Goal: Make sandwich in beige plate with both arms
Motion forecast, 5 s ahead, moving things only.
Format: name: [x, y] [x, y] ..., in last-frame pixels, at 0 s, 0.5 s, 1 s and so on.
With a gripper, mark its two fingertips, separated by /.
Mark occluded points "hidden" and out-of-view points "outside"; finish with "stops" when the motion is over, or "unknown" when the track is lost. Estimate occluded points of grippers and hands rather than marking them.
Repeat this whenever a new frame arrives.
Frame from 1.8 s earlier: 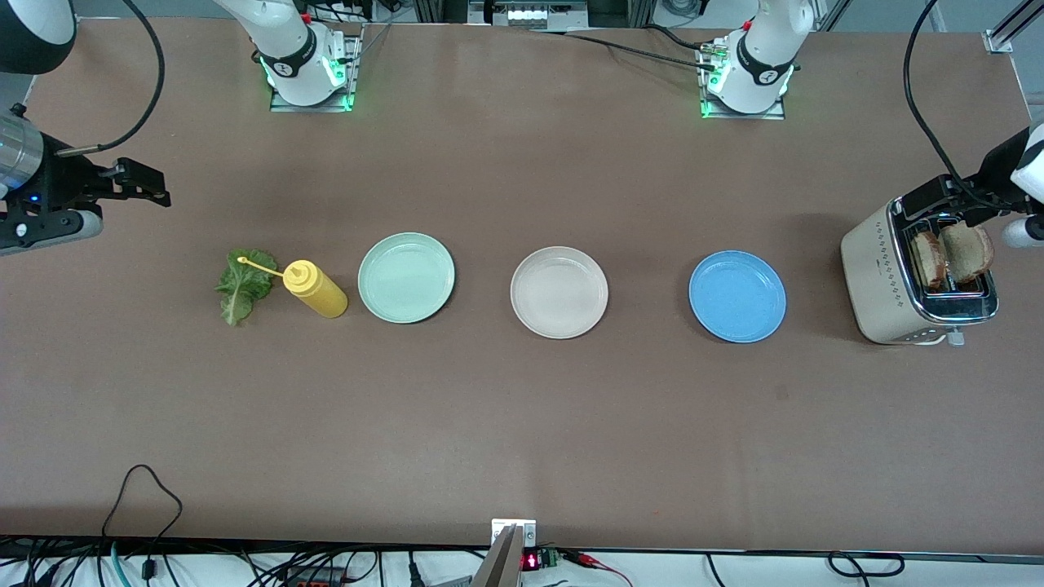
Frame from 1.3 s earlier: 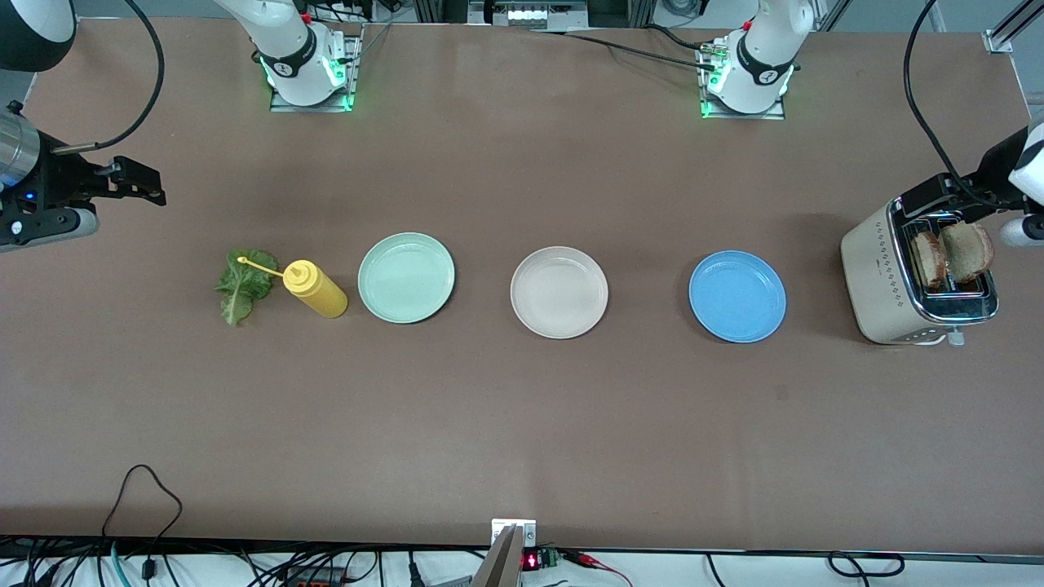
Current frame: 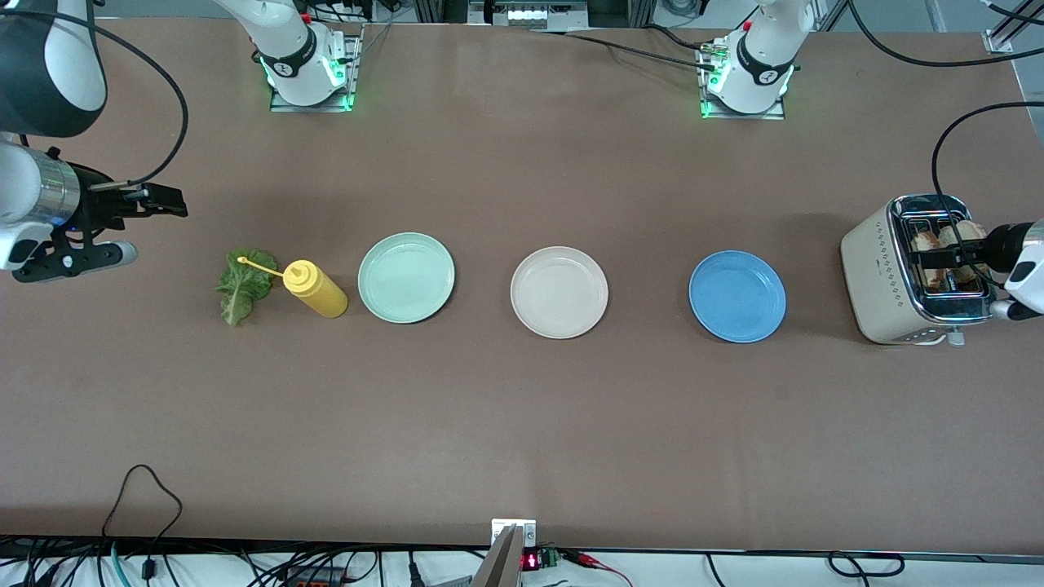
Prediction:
bread slice: [927, 263] [927, 263] [933, 258] [949, 228] [767, 240] [616, 259] [561, 278] [557, 285] [554, 287] [559, 291] [563, 294]
robot's left gripper: [914, 258]/[960, 248] [908, 258]/[938, 251] [931, 248]/[935, 247] [965, 205]/[970, 205] [759, 199]/[762, 201] [610, 243]/[612, 245] [567, 263]/[570, 263] [566, 272]/[568, 272] [563, 272]/[566, 272] [571, 281]/[585, 282] [584, 284]/[613, 289]
robot's right gripper: [123, 223]/[181, 210] [127, 223]/[184, 210] [128, 220]/[185, 208] [130, 221]/[186, 209] [125, 220]/[176, 205] [134, 221]/[177, 200] [146, 238]/[182, 210] [200, 251]/[226, 215] [238, 275]/[254, 232] [262, 290]/[276, 247] [283, 301]/[294, 260]

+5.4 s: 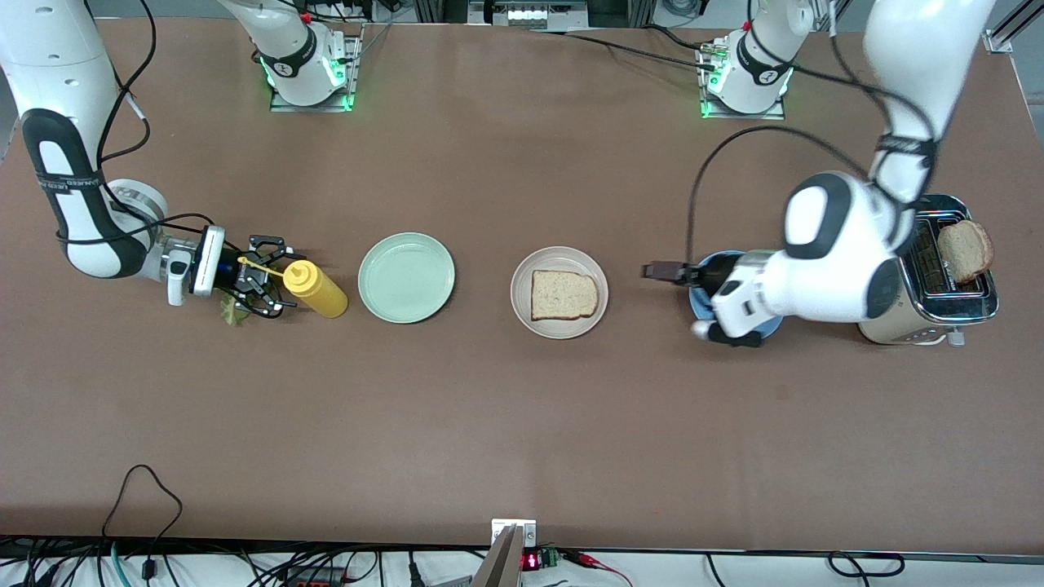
yellow mustard squeeze bottle: [316, 289] [316, 289] [316, 289] [317, 291] [318, 296] [332, 297] [351, 294] [428, 286] [469, 275] [479, 280] [482, 284]
robot's left gripper: [645, 271]/[682, 279] [827, 264]/[881, 268] [951, 255]/[1010, 257] [971, 256]/[1029, 257] [981, 266]/[1038, 262] [937, 261]/[998, 255] [924, 260]/[987, 255] [921, 243]/[988, 236] [911, 245]/[976, 238] [910, 238]/[976, 232] [905, 238]/[969, 232]
robot's right gripper: [298, 303]/[306, 260] [298, 301]/[306, 258] [307, 310]/[315, 268] [319, 312]/[327, 271] [325, 312]/[330, 285] [335, 312]/[337, 287] [350, 308]/[353, 282] [411, 300]/[418, 276] [447, 286]/[454, 263] [471, 291]/[478, 271] [472, 296]/[480, 276]

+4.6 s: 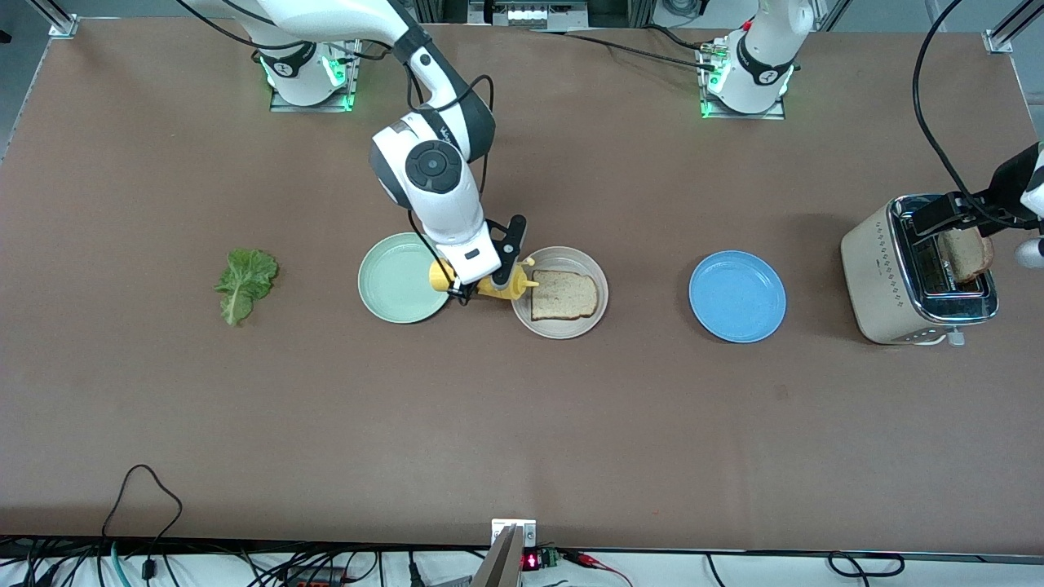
yellow mustard squeeze bottle: [480, 280] [482, 285] [479, 289] [477, 286] [443, 301] [379, 312] [315, 321] [311, 300] [313, 272] [319, 260] [321, 261]
robot's left gripper: [910, 238]/[976, 232] [905, 238]/[969, 232] [907, 239]/[972, 233] [904, 238]/[969, 233] [910, 235]/[976, 229] [909, 234]/[974, 229] [904, 224]/[970, 219] [899, 223]/[965, 219] [894, 222]/[961, 219] stops
robot's right gripper: [472, 291]/[479, 271] [473, 297]/[480, 277] [475, 300]/[483, 280] [469, 298]/[475, 278] [444, 311]/[453, 291] [357, 326]/[366, 302] [313, 329]/[317, 305] [318, 312]/[319, 289] [322, 282]/[320, 259] [331, 267]/[329, 245] [333, 272]/[332, 251]

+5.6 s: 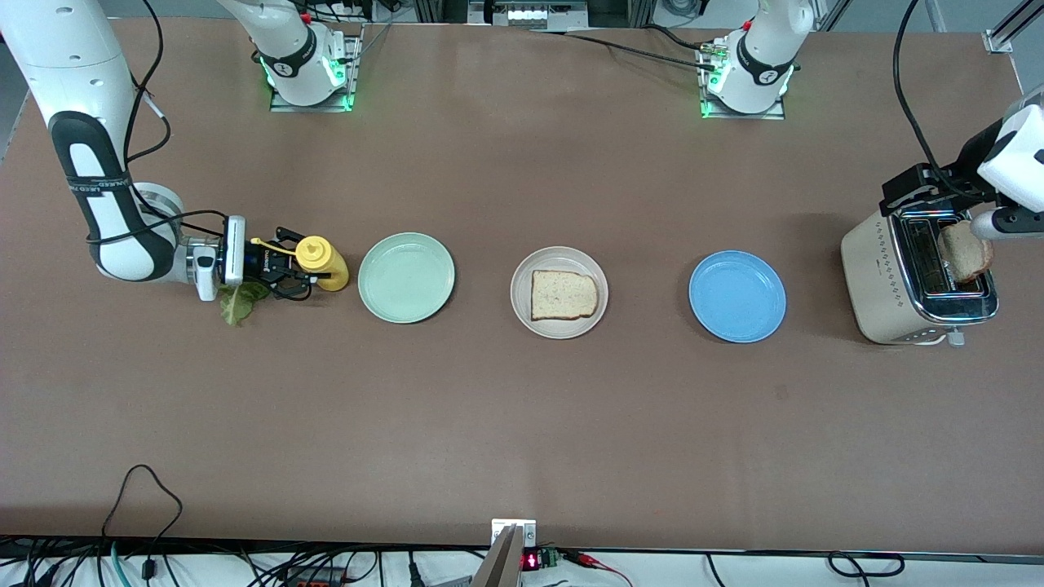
robot's right gripper: [331, 273]/[331, 255] [325, 280]/[326, 247] [305, 286]/[308, 243] [273, 287]/[277, 244] [221, 299]/[223, 251] [172, 305]/[178, 257] [163, 280]/[188, 241] [141, 257]/[195, 247] [166, 263]/[216, 265] [175, 276]/[222, 284] [188, 291]/[233, 298]

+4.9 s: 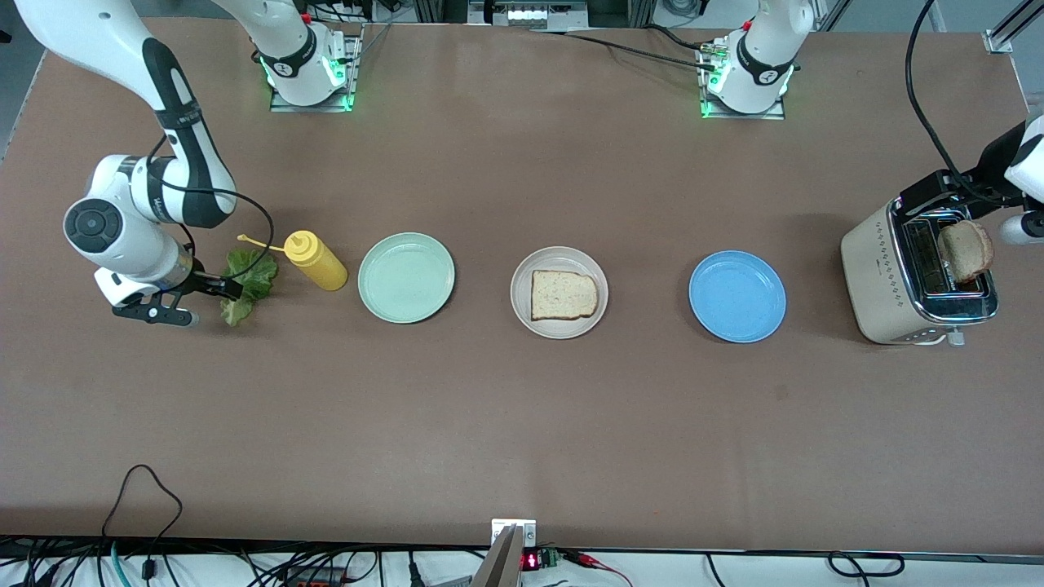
green lettuce leaf: [246, 284] [246, 284] [246, 284] [245, 283] [213, 262] [165, 219] [214, 181] [395, 184] [512, 219] [567, 247] [575, 262]
robot's left gripper: [900, 218]/[966, 214] [899, 218]/[965, 214] [899, 219]/[965, 215] [899, 219]/[965, 215] [899, 219]/[966, 215] [900, 220]/[966, 216] [903, 223]/[969, 218] [911, 228]/[976, 222] [913, 229]/[978, 222] [911, 235]/[975, 228] [908, 241]/[971, 234]
robot's right gripper: [186, 289]/[231, 297] [199, 295]/[242, 303] [211, 306]/[250, 312] [227, 311]/[235, 312] [205, 301]/[207, 301] [142, 247]/[144, 247] [189, 225]/[191, 225] [362, 221]/[364, 222] [487, 244]/[488, 245] [535, 263]/[536, 265] [545, 274]/[546, 276]

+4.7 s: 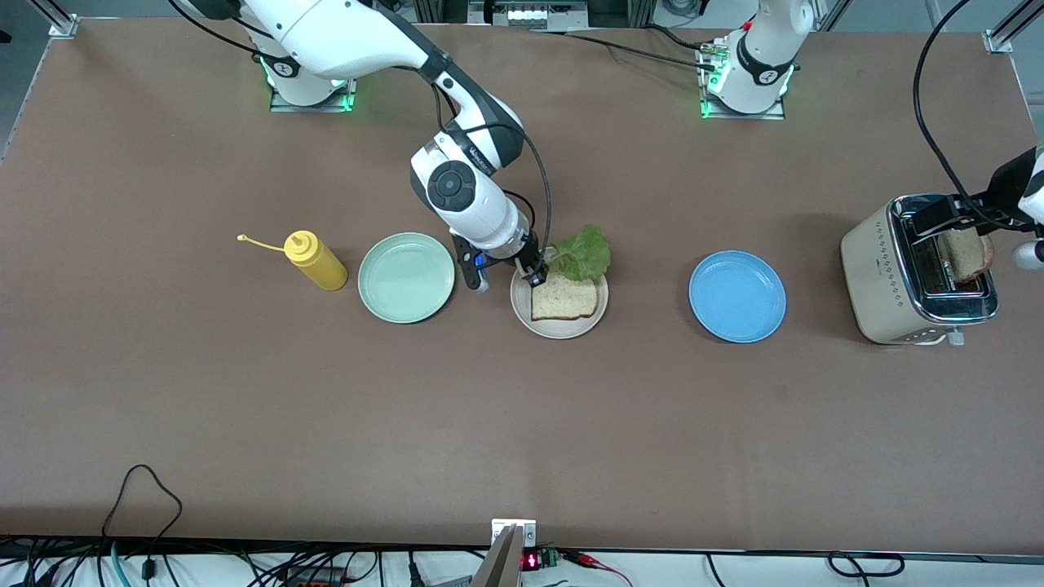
bread slice: [964, 253] [964, 253] [964, 253] [964, 253] [964, 253] [963, 253] [957, 248] [977, 229] [840, 212] [650, 251] [589, 266]
green lettuce leaf: [577, 256] [573, 265] [568, 275] stops
robot's left gripper: [910, 237]/[973, 231] [913, 244]/[977, 238] [914, 252]/[978, 245] [954, 258]/[1012, 244] [969, 268]/[1014, 254] [964, 263]/[996, 253] [963, 246]/[968, 244] [1007, 217]/[1011, 216] [858, 197]/[862, 198] [668, 242]/[672, 243] [605, 258]/[608, 259]
robot's right gripper: [543, 268]/[544, 270] [544, 278]/[546, 282] [537, 268]/[548, 301] [439, 256]/[473, 291] [262, 235]/[311, 253] [116, 235]/[179, 234] [110, 236]/[173, 236] [107, 239]/[169, 239] [83, 241]/[145, 245] stops

